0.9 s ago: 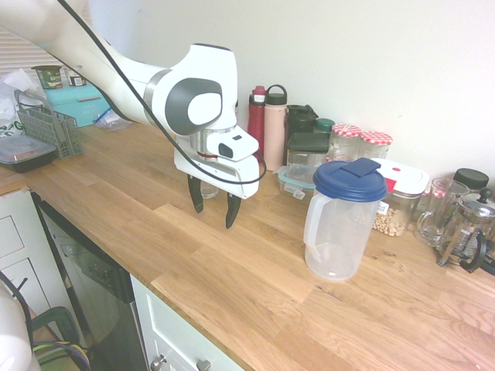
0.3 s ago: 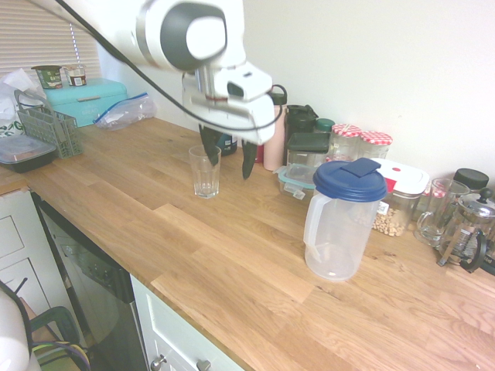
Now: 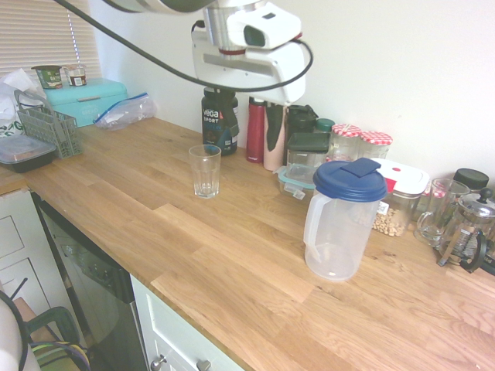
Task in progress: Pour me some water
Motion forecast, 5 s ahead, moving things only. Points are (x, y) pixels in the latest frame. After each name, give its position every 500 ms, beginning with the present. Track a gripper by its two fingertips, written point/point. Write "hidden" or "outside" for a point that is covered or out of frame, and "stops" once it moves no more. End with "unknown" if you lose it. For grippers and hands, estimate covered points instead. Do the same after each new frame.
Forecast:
clear pitcher with blue lid: (343, 220) (343, 220) (343, 220) (343, 220) (343, 220) (342, 219) (335, 210) (319, 161) (261, 121) (231, 130) (234, 138)
gripper: (269, 146)/(236, 134) (327, 165)/(282, 148) (313, 209)/(272, 191) (332, 236)/(293, 216) (336, 222)/(307, 209) (328, 224)/(314, 217) (319, 217)/(315, 216) (308, 138)/(304, 138) (264, 103)/(260, 103) (238, 107)/(235, 108) (242, 107)/(239, 108)

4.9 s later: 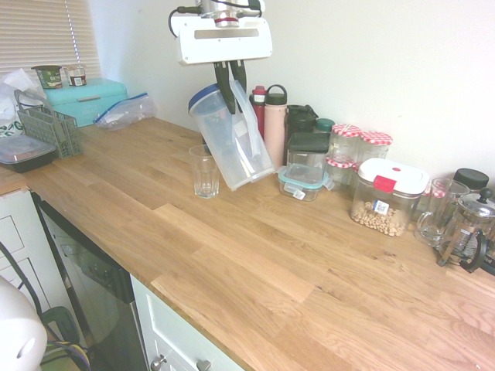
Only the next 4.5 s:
clear pitcher with blue lid: (232, 136) (240, 145) (239, 147) (237, 149) (238, 150) (256, 148) (276, 150) (309, 177) (335, 184) (326, 199)
gripper: (240, 107)/(237, 107) (247, 114)/(244, 115) (244, 116)/(242, 117) (241, 125)/(239, 126) (240, 116)/(237, 117) (237, 102)/(234, 102) (283, 136)/(279, 136) (302, 163)/(299, 162) (319, 175)/(315, 173) (309, 191)/(306, 190)

